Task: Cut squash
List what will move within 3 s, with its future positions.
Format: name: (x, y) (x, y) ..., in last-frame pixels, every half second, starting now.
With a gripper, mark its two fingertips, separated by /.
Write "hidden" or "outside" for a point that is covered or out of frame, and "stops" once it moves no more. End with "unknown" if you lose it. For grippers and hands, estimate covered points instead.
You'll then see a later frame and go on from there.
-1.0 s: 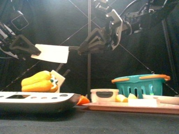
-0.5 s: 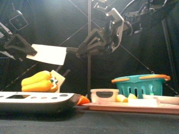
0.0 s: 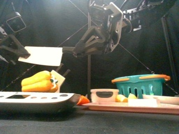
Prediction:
toy cleaver with black handle: (46, 55) (45, 64) (43, 67) (41, 71) (42, 76) (44, 65) (45, 65)
yellow toy pepper half: (37, 82) (37, 82) (36, 82) (27, 89) (1, 119) stops
yellow toy pepper half: (45, 83) (45, 83) (45, 84) (46, 85) (50, 88) stops
left gripper: (29, 57)/(28, 55) (27, 68)/(26, 66) (25, 69)/(25, 68) (23, 73)/(23, 71) (24, 79)/(23, 77) (26, 67)/(25, 65) (37, 58)/(36, 57)
right gripper: (74, 54)/(74, 51) (75, 61)/(75, 58) (74, 66)/(73, 63) (74, 70)/(73, 67) (74, 73)/(74, 70) (76, 63)/(75, 60) (74, 62)/(73, 60)

